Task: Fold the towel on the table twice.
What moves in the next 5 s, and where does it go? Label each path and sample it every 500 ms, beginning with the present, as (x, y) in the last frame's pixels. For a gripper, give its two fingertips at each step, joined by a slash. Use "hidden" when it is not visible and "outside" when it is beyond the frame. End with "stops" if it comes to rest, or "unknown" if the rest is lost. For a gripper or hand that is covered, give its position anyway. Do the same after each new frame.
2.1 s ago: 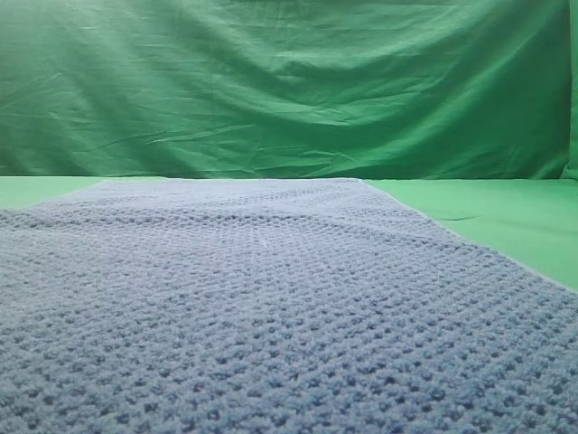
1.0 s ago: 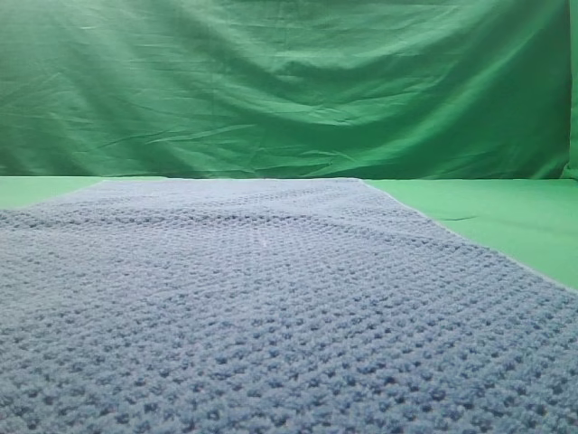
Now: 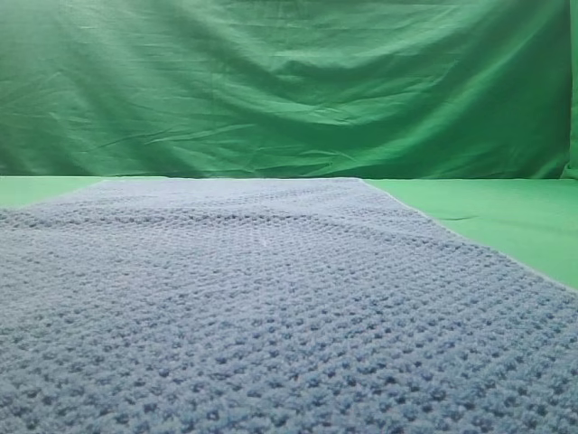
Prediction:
blue knitted towel: (275, 303) (275, 303) (275, 303) (275, 303) (275, 303) (275, 303) (275, 303) (275, 303) (275, 302) (273, 285) (268, 224)
left gripper: outside outside outside outside (0, 172)/(0, 173) (12, 184)/(0, 186) (26, 205)/(0, 208) (31, 218)/(0, 221) (36, 216)/(3, 219) (33, 179)/(20, 179) (63, 47)/(50, 47)
right gripper: outside outside outside (546, 14)/(559, 16) (499, 88)/(512, 90) (416, 172)/(465, 178) (374, 200)/(455, 208) (369, 210)/(440, 214) (364, 214)/(408, 211) (384, 177)/(397, 176) (385, 57)/(397, 55)

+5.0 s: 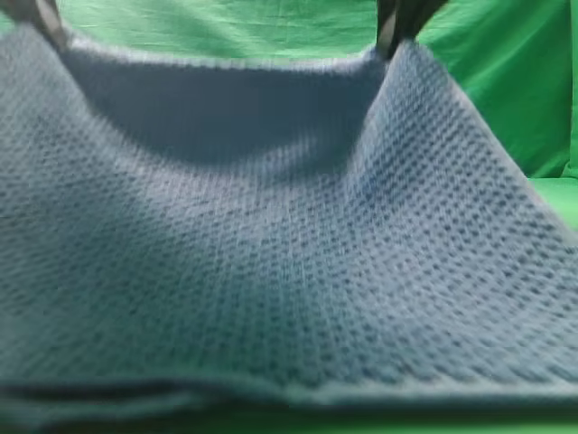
blue knitted towel: (266, 231) (284, 154) (303, 77) (271, 83) (277, 89) (287, 90) (287, 97) (289, 112) (297, 146) (305, 177) (311, 199)
left gripper: (63, 47)/(50, 47) outside outside outside outside outside outside outside outside (100, 121)/(90, 126) (146, 157)/(138, 160)
right gripper: (385, 57)/(397, 55) outside outside outside outside outside outside outside outside (511, 85)/(522, 90) (452, 125)/(461, 128)

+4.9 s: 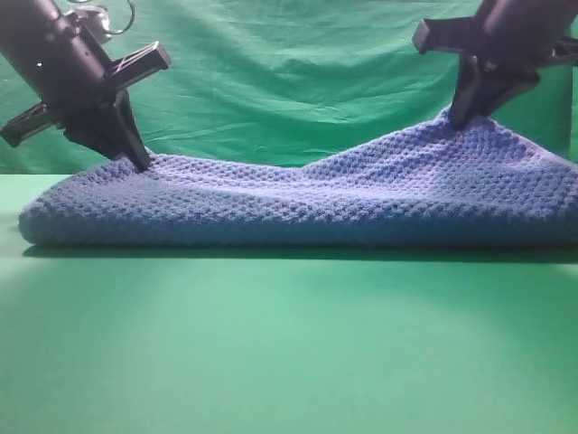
left gripper: (147, 166)/(139, 170) (140, 109)/(133, 111) (134, 51)/(127, 51) (128, 5)/(123, 4) outside outside outside outside outside outside outside

